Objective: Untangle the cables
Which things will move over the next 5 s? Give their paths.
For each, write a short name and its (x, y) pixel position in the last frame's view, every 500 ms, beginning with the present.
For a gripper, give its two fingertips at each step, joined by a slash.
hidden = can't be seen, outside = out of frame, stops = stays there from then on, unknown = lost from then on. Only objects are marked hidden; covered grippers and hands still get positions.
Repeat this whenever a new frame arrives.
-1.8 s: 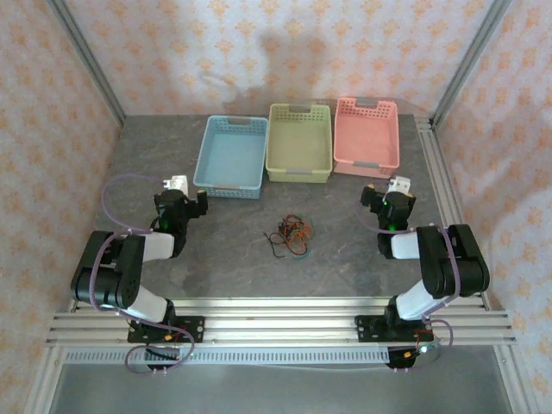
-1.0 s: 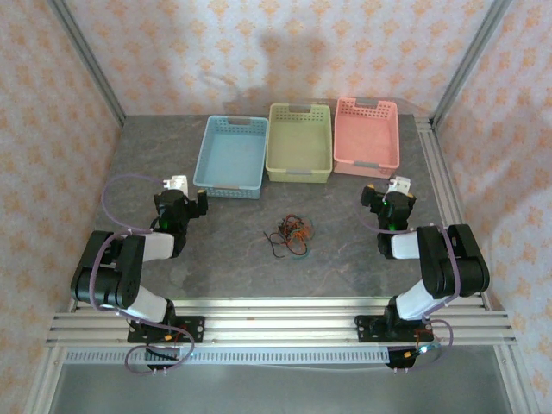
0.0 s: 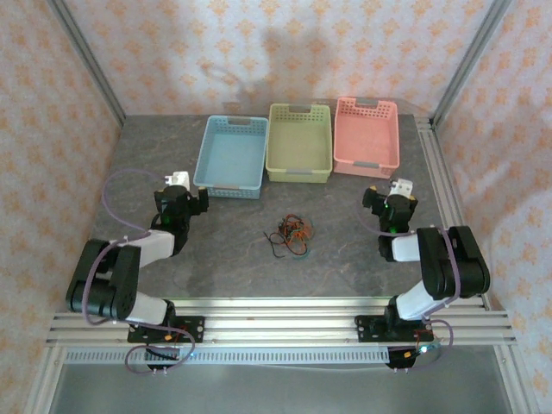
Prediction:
black cable: (282, 238) (282, 238) (282, 238) (282, 238) (283, 236) (285, 233) (287, 229) (291, 225) (295, 222) stops
tangle of orange, green and black cables: (295, 235) (295, 235) (295, 235) (295, 235) (297, 233) (299, 231) (302, 228) (306, 224) (309, 221) stops
robot's left gripper: (168, 190)/(198, 189) (153, 184)/(184, 173) (198, 186)/(223, 183) (244, 188)/(265, 197) (241, 188)/(263, 196) (246, 190)/(265, 198) (267, 198)/(284, 208) (279, 213)/(292, 226) (278, 216)/(290, 227) (277, 214)/(287, 223) (277, 213)/(286, 221)
robot's right gripper: (375, 188)/(404, 195) (376, 179)/(406, 187) (318, 186)/(335, 182) (290, 208)/(301, 200) (285, 221)/(291, 216) (293, 214)/(293, 214) (304, 204)/(304, 204) (311, 199)/(311, 199) (315, 197)/(315, 197) stops

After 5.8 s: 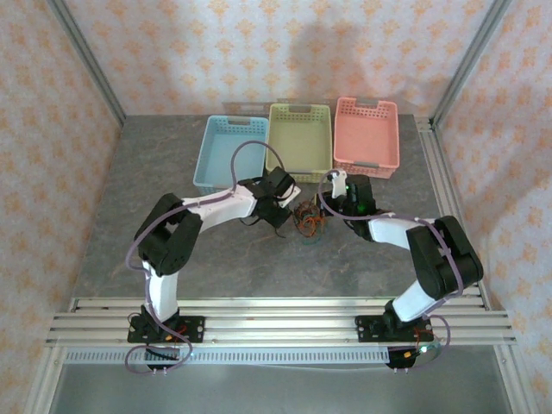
black cable: (291, 220) (285, 209) (280, 199) (274, 196) (268, 198) (263, 199) (260, 199) (257, 198) (252, 194) (247, 189) (229, 188)
tangle of orange, green and black cables: (309, 220) (311, 213) (313, 206) (312, 205) (308, 208) (303, 210) (296, 211) (289, 211) stops
robot's left gripper: (279, 215)/(279, 215) (260, 198)/(260, 198) (243, 189)/(243, 189) (235, 186)/(235, 186) (236, 186)/(236, 186) (244, 188)/(244, 188) (249, 190)/(249, 190) (249, 191)/(249, 191) (258, 196)/(258, 196) (249, 196)/(249, 196) (212, 178)/(212, 178)
robot's right gripper: (317, 196)/(317, 196) (333, 191)/(333, 191) (334, 188)/(334, 188) (331, 187)/(340, 187) (305, 198)/(317, 193) (258, 198)/(265, 188) (257, 205)/(261, 199) (262, 198)/(264, 195) stops

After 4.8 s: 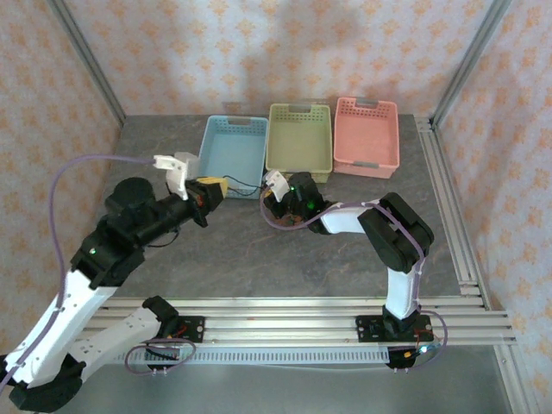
black cable: (244, 186) (189, 193) (207, 172) (215, 155) (226, 159) (237, 172) (240, 171) (238, 171) (234, 167) stops
robot's left gripper: (226, 181)/(226, 181) (170, 165)/(170, 165) (183, 150)/(183, 150) (197, 114)/(197, 114) (207, 115)/(207, 115) (225, 152)/(225, 152) (233, 155)/(233, 155) (228, 169)/(241, 167) (219, 161)/(236, 158) (214, 184)/(230, 181) (229, 188)/(245, 186)
robot's right gripper: (263, 196)/(264, 194) (264, 197)/(266, 195) (265, 198)/(266, 196) (265, 198)/(266, 196) (264, 198)/(266, 196) (263, 201)/(265, 198) (262, 203)/(264, 200) (263, 203)/(265, 200) (261, 202)/(264, 199) (259, 203)/(265, 197) (276, 182)/(283, 179)

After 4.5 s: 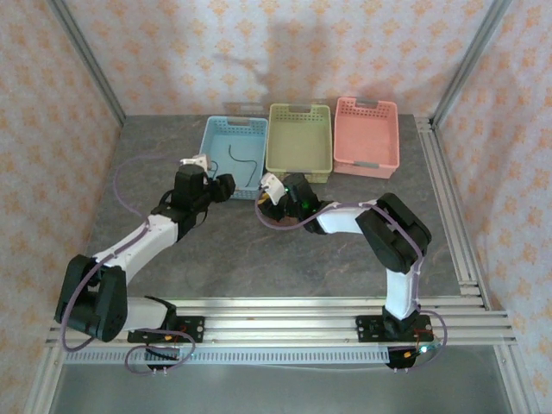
robot's left gripper: (214, 181)/(230, 178) (228, 189)/(244, 187) (228, 188)/(245, 187) (229, 187)/(245, 186) (229, 188)/(245, 186) (230, 188)/(246, 187) (246, 190)/(263, 192) (263, 188)/(279, 192) (275, 193)/(290, 196) (281, 195)/(287, 197) (284, 196)/(284, 196)
robot's right gripper: (259, 203)/(264, 197) (273, 184)/(280, 180) (284, 184)/(291, 182) (283, 189)/(290, 187) (286, 187)/(286, 187) (286, 187)/(286, 187) (288, 182)/(288, 182) (295, 176)/(295, 176) stops

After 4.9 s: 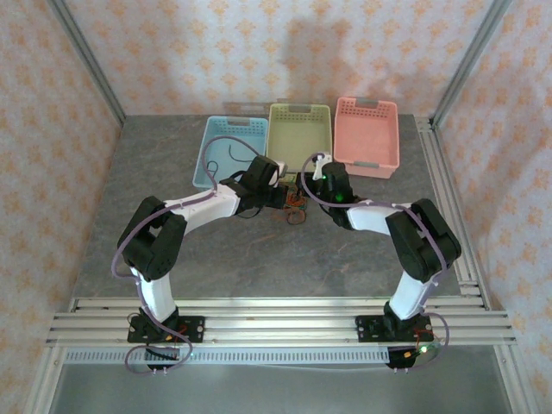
robot's left gripper: (284, 196)/(284, 196) (276, 192)/(276, 192) (276, 188)/(276, 188) (275, 189)/(275, 189) (276, 191)/(276, 191) (276, 191)/(276, 191) (276, 191)/(276, 191) (276, 191)/(276, 191) (276, 191)/(276, 191) (269, 190)/(284, 192) (268, 185)/(286, 189)
robot's right gripper: (298, 174)/(298, 174) (302, 174)/(302, 174) (320, 173)/(320, 173) (313, 171)/(320, 172) (297, 174)/(305, 174) (297, 175)/(305, 176) (305, 176)/(313, 178) (299, 182)/(307, 184) (299, 183)/(299, 183) (307, 183)/(307, 183) (297, 187)/(298, 187)

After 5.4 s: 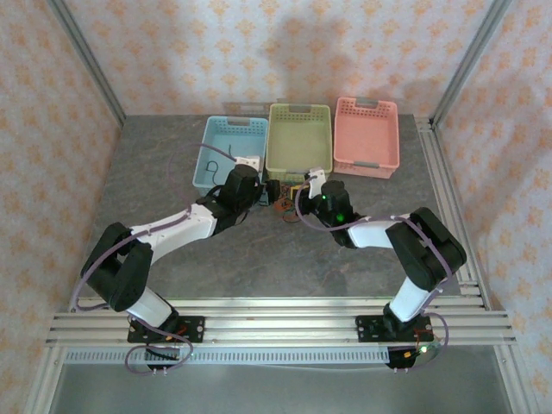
tangle of orange, green and black cables: (288, 199) (288, 200) (287, 201) (287, 201) (287, 200) (289, 198) (291, 196) (294, 194) stops
robot's left gripper: (256, 182)/(275, 183) (248, 185)/(267, 185) (262, 183)/(279, 185) (263, 187)/(278, 188) (261, 188)/(273, 188) (271, 191)/(275, 192) (268, 192)/(276, 192) (254, 187)/(270, 186) (270, 191)/(285, 192) (272, 189)/(286, 190) (279, 191)/(281, 191)
robot's right gripper: (293, 189)/(293, 189) (291, 188)/(291, 188) (286, 193)/(286, 193) (287, 191)/(287, 191) (289, 190)/(289, 190) (289, 190)/(289, 190) (290, 189)/(290, 189) (306, 182)/(306, 182) (313, 180)/(314, 180) (307, 183)/(307, 183) (304, 184)/(304, 184)

